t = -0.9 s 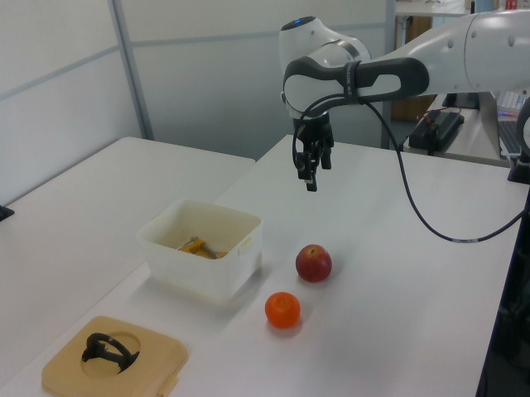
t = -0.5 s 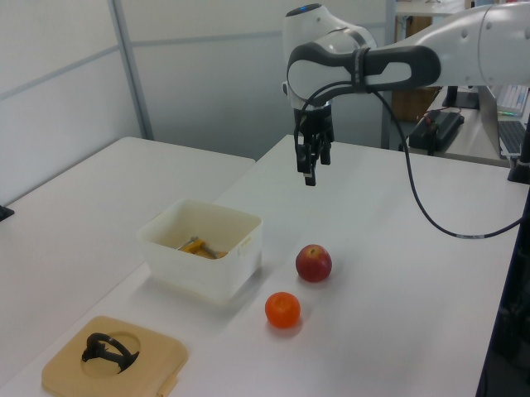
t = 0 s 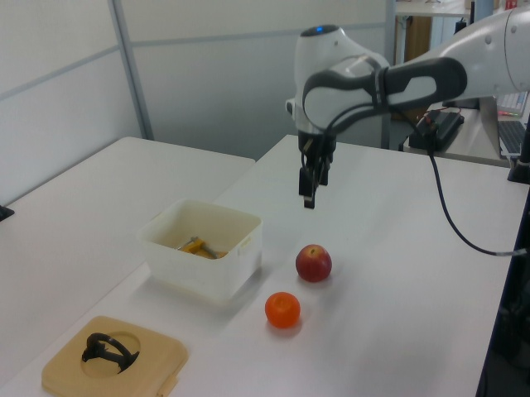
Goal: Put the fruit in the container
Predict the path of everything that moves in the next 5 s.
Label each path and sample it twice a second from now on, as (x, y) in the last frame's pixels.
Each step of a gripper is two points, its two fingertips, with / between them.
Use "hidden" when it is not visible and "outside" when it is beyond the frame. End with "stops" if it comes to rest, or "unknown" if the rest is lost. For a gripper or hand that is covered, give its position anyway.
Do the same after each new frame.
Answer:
red apple: (314, 263) (314, 263) (314, 265) (309, 258) (279, 225) (244, 237) (224, 248) (230, 253) stops
gripper: (322, 186)/(310, 207) (315, 231)/(305, 254) (313, 249)/(307, 275) (313, 251)/(307, 275) (284, 207)/(271, 226) (249, 205)/(231, 222) (244, 197)/(220, 215) (277, 231)/(258, 254) (284, 271)/(271, 300) (289, 292)/(280, 323) (294, 297)/(289, 324)

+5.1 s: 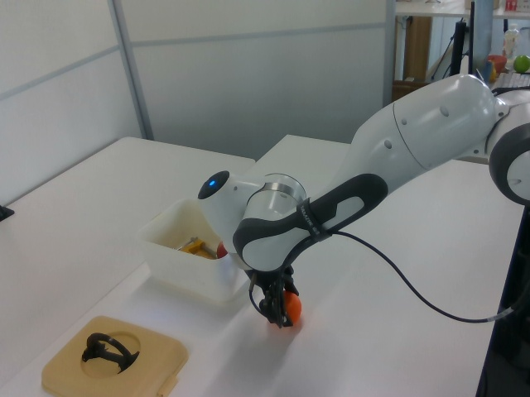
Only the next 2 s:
orange: (284, 309) (257, 256) (230, 219) (228, 237) hidden
gripper: (294, 297)/(289, 324) (270, 251)/(258, 274) (241, 210)/(223, 227) (253, 211)/(231, 232) (323, 158)/(302, 177)

